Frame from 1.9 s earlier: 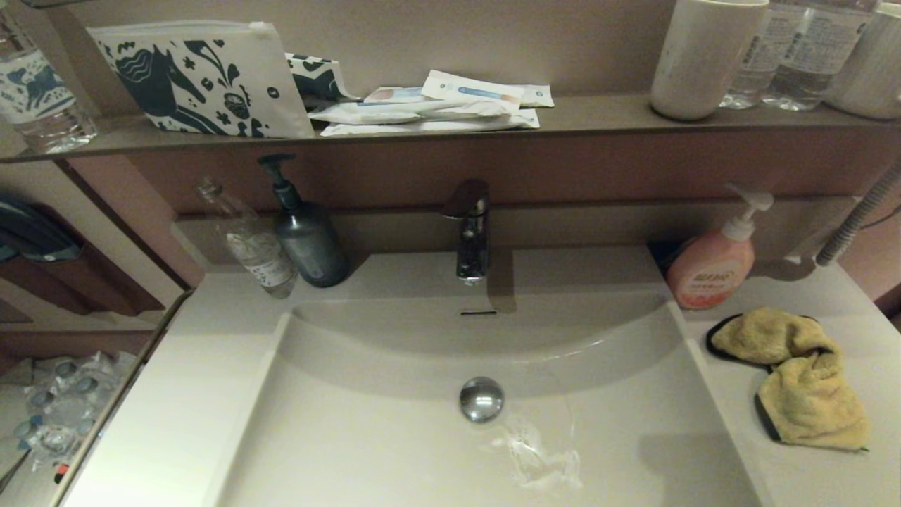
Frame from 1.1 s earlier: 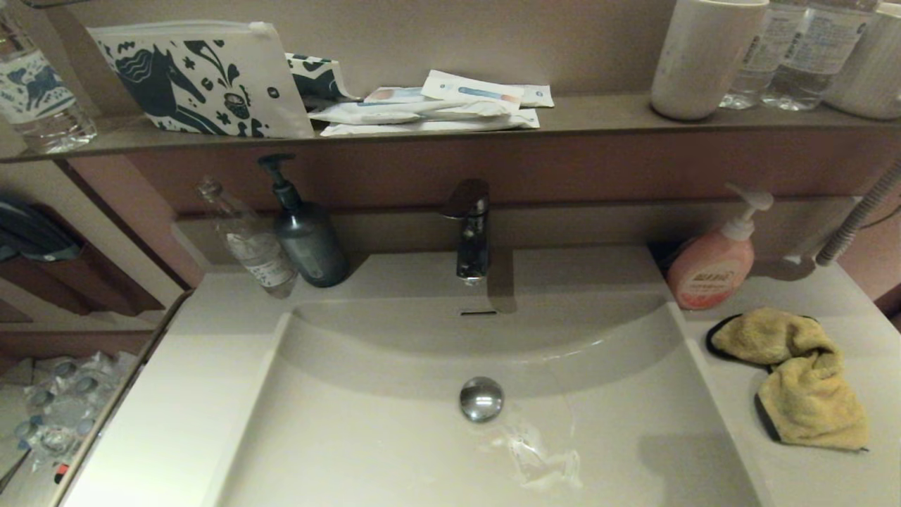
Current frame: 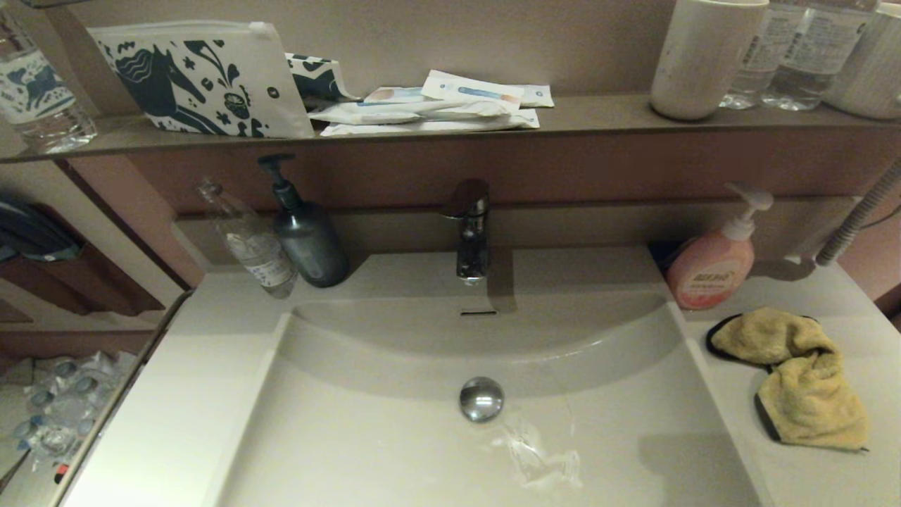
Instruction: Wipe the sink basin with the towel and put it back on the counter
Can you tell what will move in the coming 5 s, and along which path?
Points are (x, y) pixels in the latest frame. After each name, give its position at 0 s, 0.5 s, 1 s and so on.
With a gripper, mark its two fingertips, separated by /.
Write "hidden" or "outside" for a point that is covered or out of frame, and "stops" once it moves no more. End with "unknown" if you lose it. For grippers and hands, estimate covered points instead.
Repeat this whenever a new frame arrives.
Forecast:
robot's left gripper: outside outside (114, 453)/(116, 454) (231, 351)/(232, 351) (356, 264)/(357, 265) (407, 245)/(408, 245) (432, 230)/(434, 230) (439, 217)/(440, 217) (438, 199)/(440, 199) (436, 183)/(438, 183) (436, 173)/(438, 173)

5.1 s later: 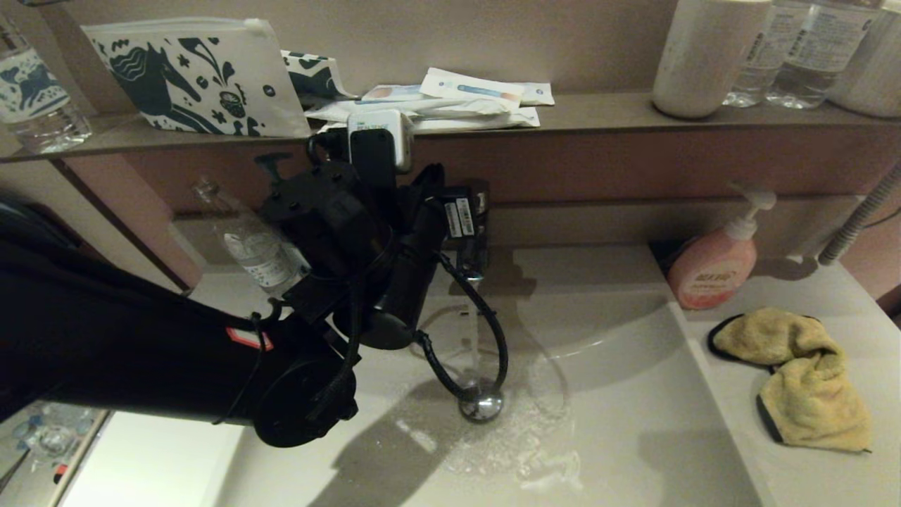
robot's left gripper: (438, 172)/(439, 172) (450, 186)/(452, 186) (453, 216)/(454, 217) (411, 237)/(412, 238) (343, 274)/(344, 274) (315, 312)/(316, 312) (226, 331)/(228, 331) (41, 305)/(44, 304) outside outside outside

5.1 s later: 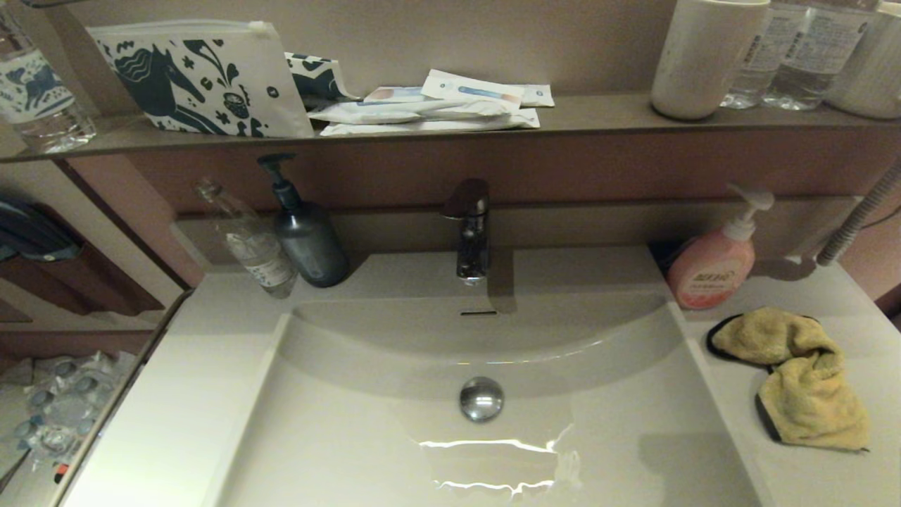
robot's right gripper: outside outside outside outside outside outside outside outside outside outside (891, 398)/(893, 399)

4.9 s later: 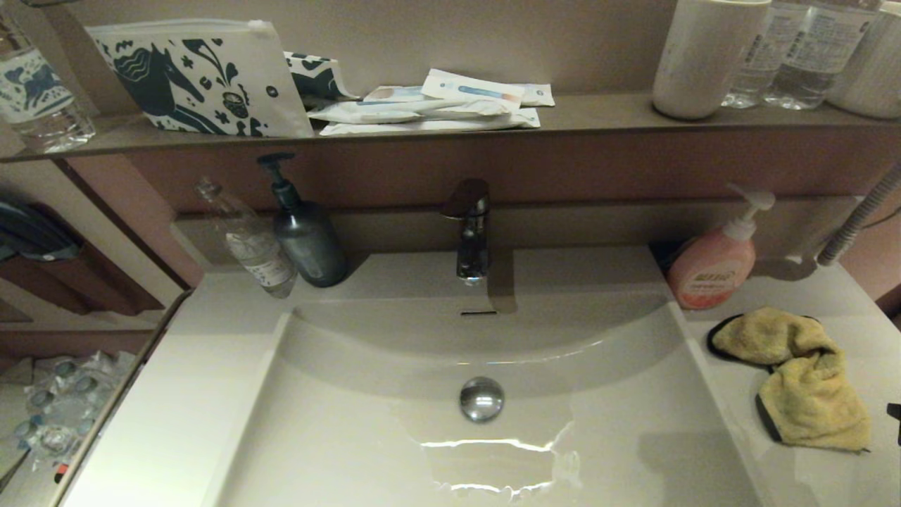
yellow towel: (797, 377) (797, 377) (797, 377) (797, 377) (788, 372) (790, 367) (744, 373) (653, 397) (597, 458) (563, 482) (529, 466)
robot's right gripper: (891, 405)/(893, 405) (852, 373)/(897, 380) (812, 353)/(884, 364) (763, 352)/(831, 366) (765, 346)/(790, 351) (810, 335)/(813, 336) (777, 318)/(780, 319) (655, 354)/(658, 354) (583, 417)/(586, 417) (543, 438)/(546, 438) (513, 439)/(515, 439)

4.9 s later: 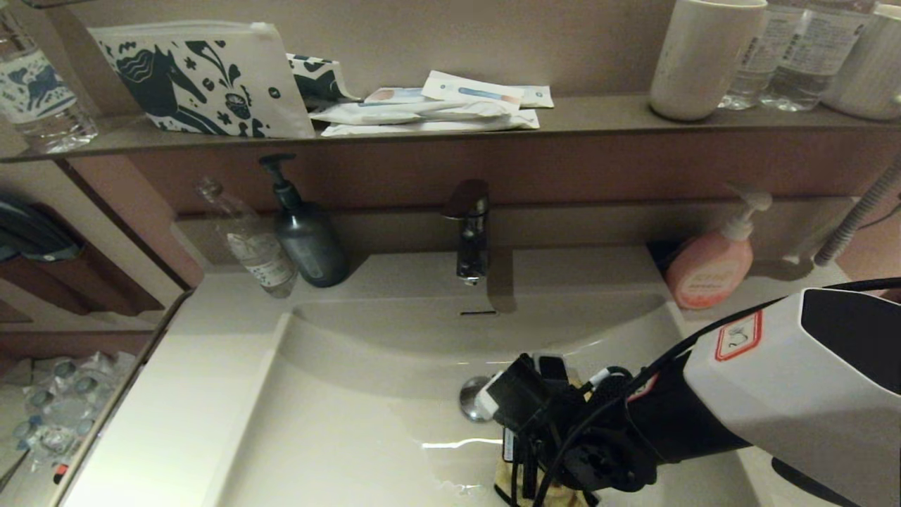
yellow towel: (543, 465) (489, 471) (439, 444) (415, 437) (414, 425) (438, 401) (457, 394) (466, 394) (488, 394) (501, 412) (502, 448)
robot's right gripper: (525, 439)/(527, 439) (477, 434)/(480, 434) (425, 402)/(428, 402) (400, 397)/(402, 396) (408, 386)/(410, 385) (435, 364)/(437, 364) (456, 357)/(458, 356) (480, 361)/(482, 361) (508, 371)/(510, 371) (526, 387)/(528, 386) (510, 416)/(512, 415)

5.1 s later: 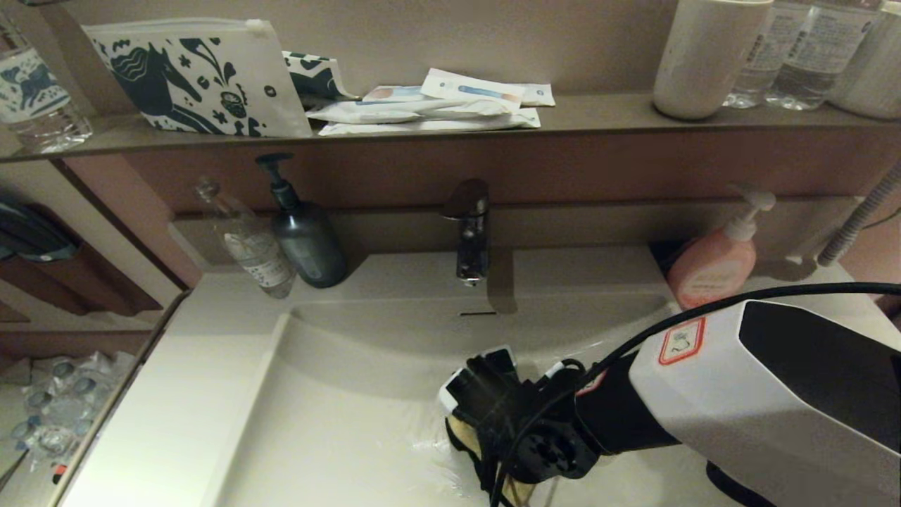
yellow towel: (501, 453) (465, 463) (440, 449) (441, 423) (450, 396) (471, 391) (498, 400) (471, 437) (446, 470) (437, 477) (517, 456)
robot's right gripper: (505, 419)/(507, 419) (458, 426)/(461, 425) (428, 405)/(431, 405) (432, 375)/(435, 375) (464, 357)/(466, 356) (490, 358)/(492, 358) (514, 380)/(516, 379) (499, 421)/(501, 420) (440, 433)/(443, 432) (430, 428)/(432, 427) (515, 413)/(517, 412)

